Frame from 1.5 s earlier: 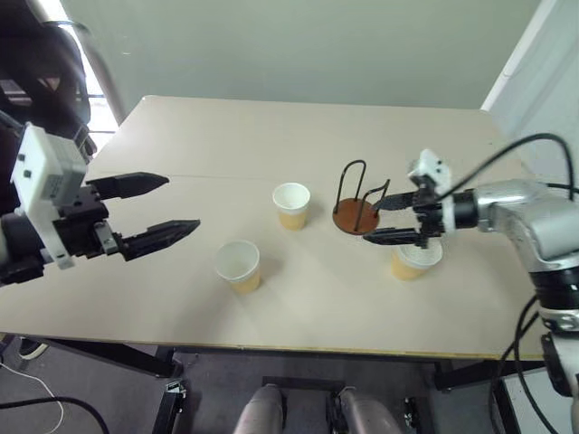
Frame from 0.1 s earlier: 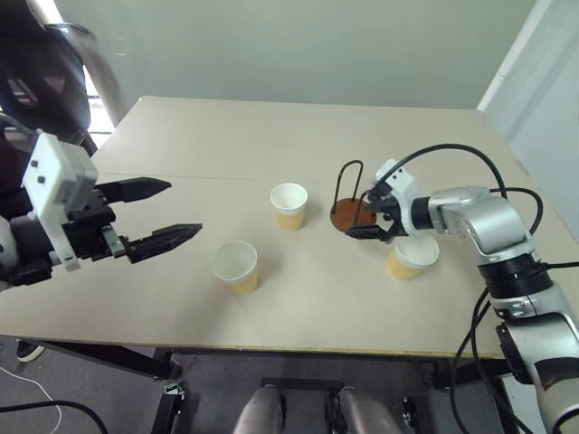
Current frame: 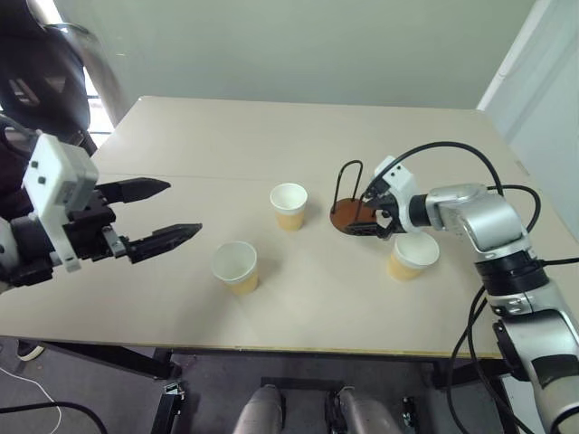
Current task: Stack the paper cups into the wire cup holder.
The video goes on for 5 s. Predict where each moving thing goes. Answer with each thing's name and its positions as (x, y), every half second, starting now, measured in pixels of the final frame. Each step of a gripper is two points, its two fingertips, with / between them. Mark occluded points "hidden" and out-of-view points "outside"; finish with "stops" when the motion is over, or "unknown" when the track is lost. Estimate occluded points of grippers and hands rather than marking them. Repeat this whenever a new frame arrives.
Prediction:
wire cup holder with wooden base: (355, 204) (355, 205) (355, 205) (355, 222) (345, 255) (332, 270) (321, 279) (315, 285) stops
left gripper: (171, 185)/(203, 225) (172, 186)/(203, 226) (172, 188)/(204, 227) (173, 196)/(200, 241) (179, 222)/(194, 275) (179, 222)/(195, 275) (180, 224)/(196, 276) (180, 224)/(197, 276) (180, 224)/(196, 276) (191, 230)/(202, 283) (191, 240)/(201, 296)
right gripper: (358, 204)/(344, 229) (356, 205)/(346, 221) (354, 205)/(348, 214) (357, 223)/(354, 228) (351, 258)/(349, 264) (342, 272)/(343, 281) (334, 281)/(338, 292) (330, 277)/(340, 305) (355, 258)/(376, 305) (408, 224)/(423, 271) (396, 244)/(411, 288)

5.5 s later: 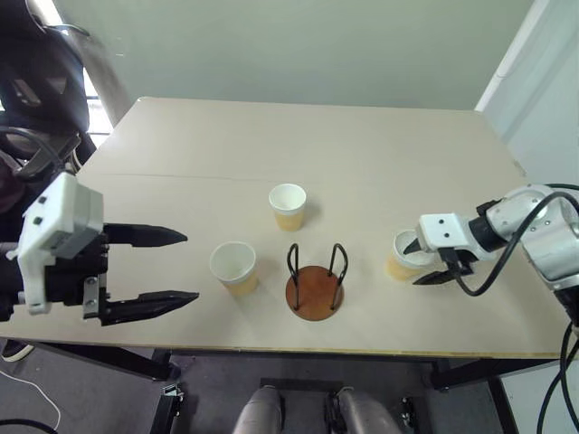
yellow and white paper cup: (411, 255) (410, 253) (394, 212) (339, 219) (324, 237) (319, 258) (314, 276) (317, 279) stops
left gripper: (188, 238)/(200, 294) (179, 218)/(192, 280) (158, 238)/(171, 300) (159, 254)/(170, 318) (159, 265)/(172, 329) (157, 266)/(171, 330) (158, 264)/(173, 326) (173, 260)/(183, 316) (203, 260)/(202, 311) (213, 254)/(210, 304) (220, 250)/(214, 299)
right gripper: (403, 252)/(412, 283) (409, 259)/(407, 269) (411, 214)/(403, 230) (361, 219)/(354, 239) (344, 236)/(339, 254) (336, 251)/(339, 269) (335, 247)/(349, 272) (378, 175)/(398, 229) (453, 115)/(471, 177) (453, 145)/(463, 204) (453, 171)/(455, 227)

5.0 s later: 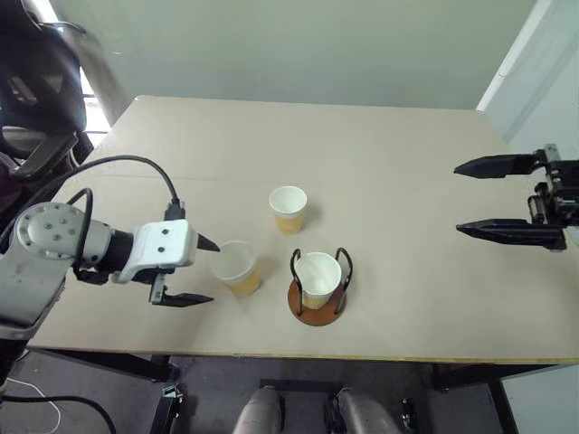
wire cup holder with wooden base: (318, 290) (322, 289) (322, 289) (326, 289) (330, 289) (335, 292) (336, 291) (334, 290) (332, 289) stops
yellow and white paper cup: (318, 280) (321, 278) (321, 278) (326, 278) (330, 278) (335, 281) (336, 281) (334, 280) (332, 279) stops
yellow and white paper cup: (236, 269) (241, 267) (242, 267) (284, 224) (327, 182) (349, 214) (346, 242) (338, 251) (334, 258) (330, 265) (332, 270)
yellow and white paper cup: (289, 210) (292, 209) (292, 209) (296, 209) (300, 210) stops
left gripper: (220, 250)/(214, 299) (240, 256)/(230, 303) (253, 265)/(244, 294) (286, 224)/(284, 248) (319, 183)/(324, 203) (339, 214)/(343, 232) (336, 244)/(335, 259) (329, 254)/(327, 267) (327, 234)/(320, 256) (325, 197)/(309, 231) (307, 177)/(291, 216)
right gripper: (453, 171)/(455, 227) (455, 173)/(452, 228) (466, 173)/(460, 231) (482, 181)/(472, 240) (498, 188)/(484, 249) (503, 193)/(484, 254) (512, 193)/(489, 256) (517, 199)/(490, 262) (517, 200)/(489, 262) (518, 195)/(490, 256) (514, 190)/(487, 250)

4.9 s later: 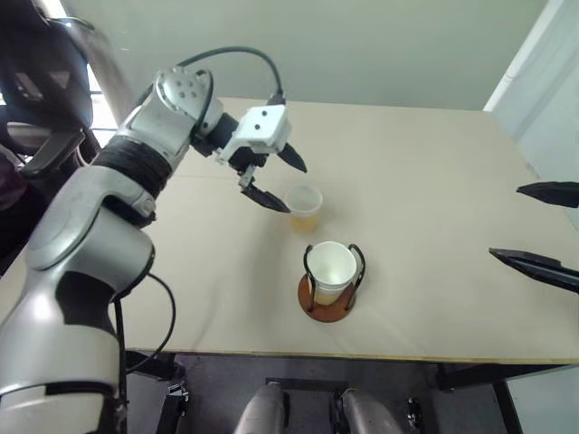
yellow and white paper cup: (303, 209) (308, 210) (308, 211) (306, 202) (317, 166) (347, 204) (348, 230) (335, 241) (338, 248) (336, 262) (324, 264)
left gripper: (307, 172)/(290, 212) (306, 200)/(293, 235) (303, 215)/(297, 233) (302, 210)/(301, 216) (309, 170)/(311, 178) (332, 207)/(331, 218) (332, 232)/(329, 243) (320, 242)/(317, 251) (323, 249)/(320, 258) (362, 213)/(326, 250) (258, 140)/(259, 183)
right gripper: (516, 190)/(489, 250) (507, 190)/(482, 250) (510, 191)/(484, 253) (515, 190)/(488, 252) (519, 183)/(492, 246) (520, 185)/(494, 248) (523, 193)/(496, 259) (521, 198)/(499, 272) (521, 199)/(498, 274) (508, 199)/(487, 272) (502, 179)/(479, 226)

